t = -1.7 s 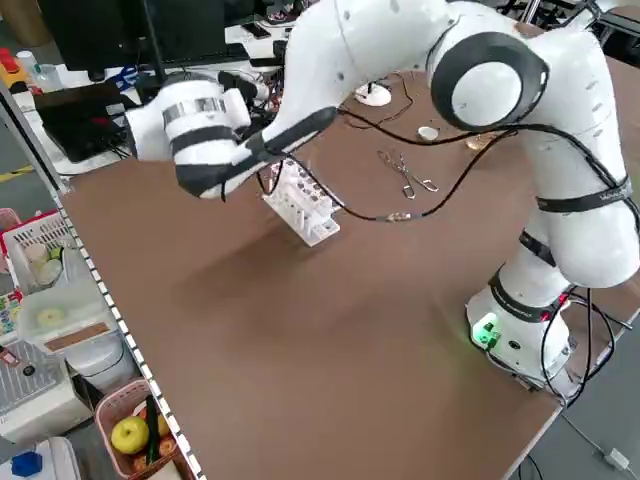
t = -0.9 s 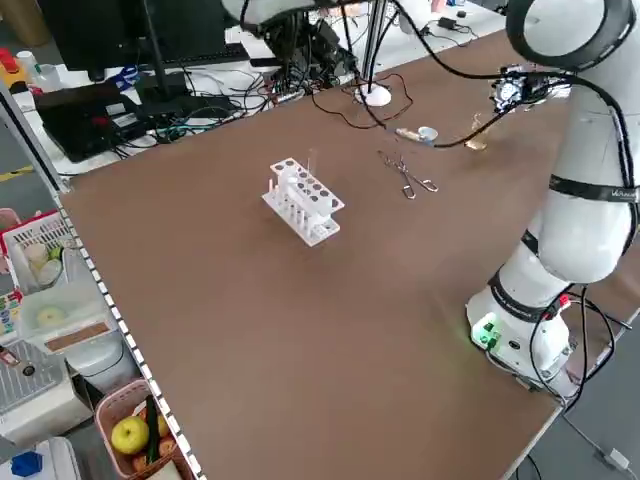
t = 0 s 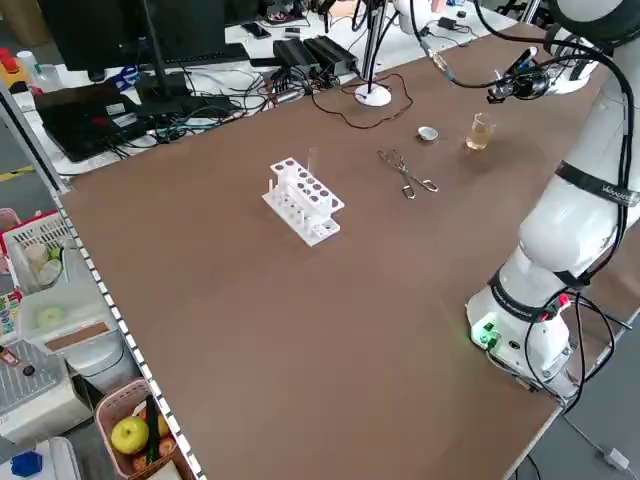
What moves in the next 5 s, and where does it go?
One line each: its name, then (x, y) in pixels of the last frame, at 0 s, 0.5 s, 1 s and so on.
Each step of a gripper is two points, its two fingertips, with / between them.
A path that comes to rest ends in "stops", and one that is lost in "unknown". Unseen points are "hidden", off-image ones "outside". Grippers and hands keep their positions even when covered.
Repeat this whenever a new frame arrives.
small clear glass beaker: (500, 94) (503, 91) (505, 89) (519, 86) (541, 88) (556, 92) (559, 95) (561, 97) stops
black two-finger gripper: (496, 82)/(492, 99) (496, 83)/(503, 96) (496, 84)/(515, 94) (508, 81)/(528, 90) (530, 84)/(550, 92) (545, 88)/(566, 95) (547, 91)/(568, 98) (550, 94)/(570, 101) (551, 96)/(571, 103) stops

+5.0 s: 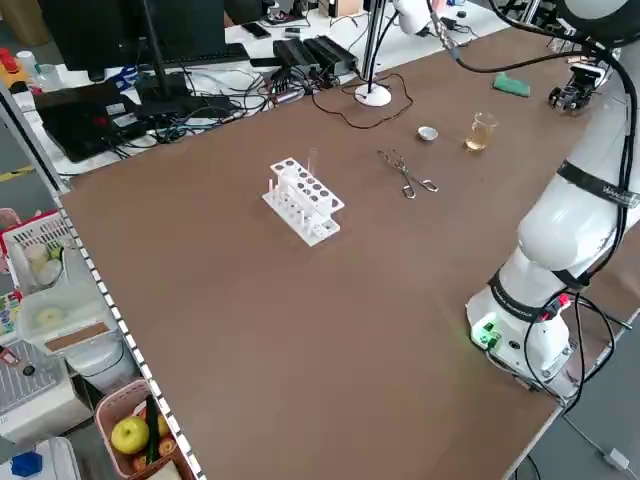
black two-finger gripper: (553, 99)/(572, 106) (552, 98)/(574, 106) (551, 97)/(575, 105) (552, 94)/(577, 102) (554, 91)/(579, 99) (555, 88)/(581, 96) (556, 80)/(583, 87) (555, 69)/(582, 77) (554, 59)/(581, 66) (553, 48)/(580, 56) (553, 45)/(580, 53)

